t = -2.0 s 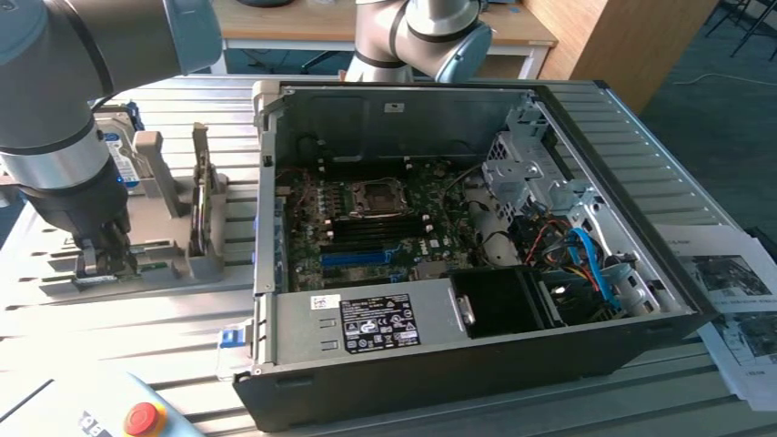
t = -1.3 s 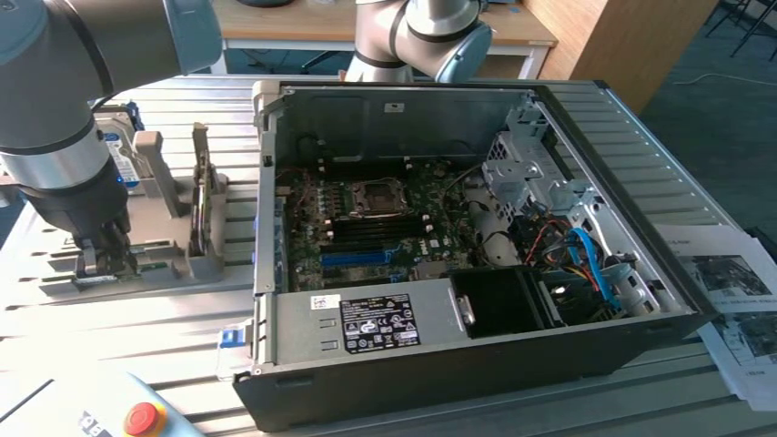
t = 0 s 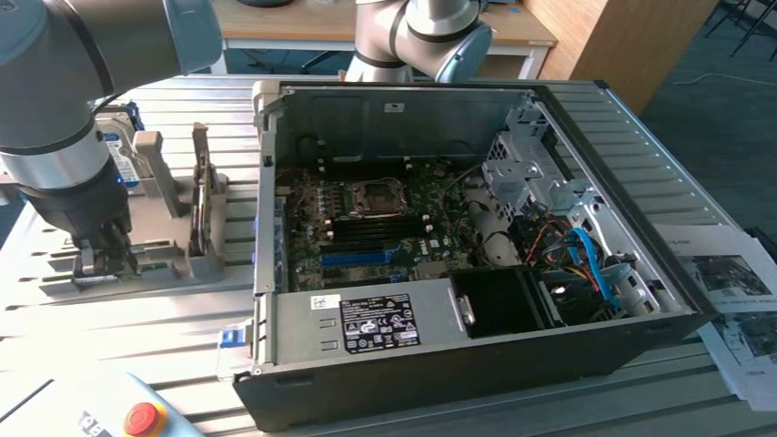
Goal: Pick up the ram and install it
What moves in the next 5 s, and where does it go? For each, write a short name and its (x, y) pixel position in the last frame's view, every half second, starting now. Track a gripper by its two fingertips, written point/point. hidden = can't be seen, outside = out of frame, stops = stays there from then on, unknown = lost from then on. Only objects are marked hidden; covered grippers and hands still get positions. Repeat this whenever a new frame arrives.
green RAM stick: (108, 278) (108, 278) (107, 277) (106, 274) (104, 271) (103, 269) (100, 266) (97, 262) (93, 258) (90, 253) (86, 249)
gripper: (127, 270)/(127, 271) (127, 270)/(127, 271) (127, 269)/(126, 270) (125, 267)/(125, 269) (124, 265)/(124, 266) (122, 263)/(122, 264) (120, 259)/(120, 261) (118, 255)/(117, 257) (114, 251)/(114, 252) (111, 246)/(111, 247) (108, 241)/(108, 243)

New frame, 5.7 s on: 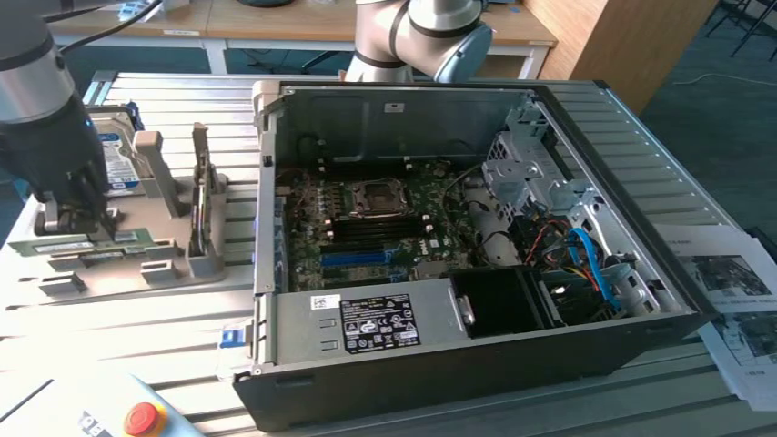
green RAM stick: (81, 243) (78, 239) (74, 235) (70, 231) (67, 226) (64, 221) (61, 216) (57, 211) (53, 206) (50, 200) (47, 194)
gripper: (105, 236)/(104, 238) (103, 233)/(102, 235) (100, 229)/(100, 231) (97, 224)/(96, 226) (94, 220)/(93, 221) (90, 215)/(90, 217) (87, 210)/(86, 212) (83, 205)/(83, 207) (80, 200)/(79, 201) (76, 195)/(76, 196) (73, 189)/(72, 191)

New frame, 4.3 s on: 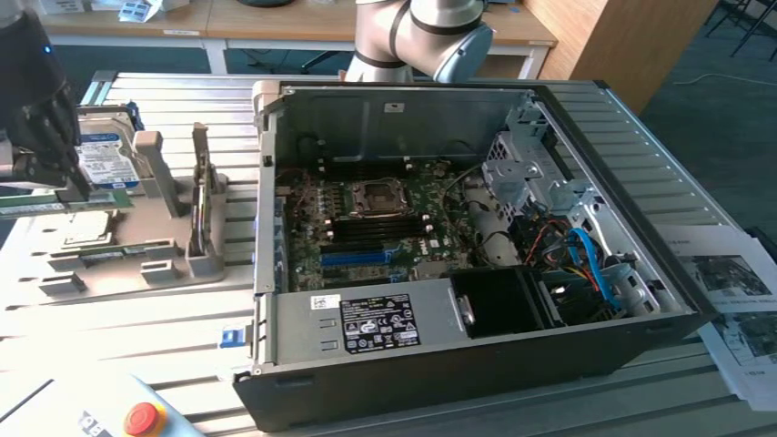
green RAM stick: (51, 203) (48, 197) (45, 191) (41, 186) (37, 180) (34, 174) (30, 168) (30, 166) (33, 165) (44, 165) (55, 165)
gripper: (78, 197)/(77, 198) (74, 191)/(74, 193) (70, 185)/(69, 187) (66, 179)/(65, 181) (61, 173)/(61, 174) (58, 167)/(57, 169) (54, 161)/(53, 163) (52, 159)/(51, 161) (52, 159)/(51, 160) (61, 159)/(60, 160) (77, 158)/(76, 160)

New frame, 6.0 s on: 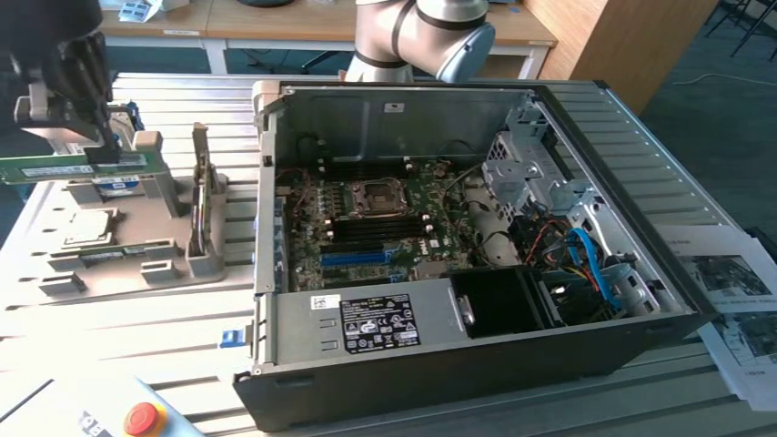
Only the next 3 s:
green RAM stick: (76, 165) (87, 165) (98, 165) (108, 165) (120, 165) (132, 166) (144, 166)
gripper: (107, 158)/(106, 159) (119, 158)/(119, 159) (129, 158)/(128, 159) (139, 158)/(139, 159) (150, 158)/(149, 159) (162, 158)/(161, 159) (174, 158)/(173, 159)

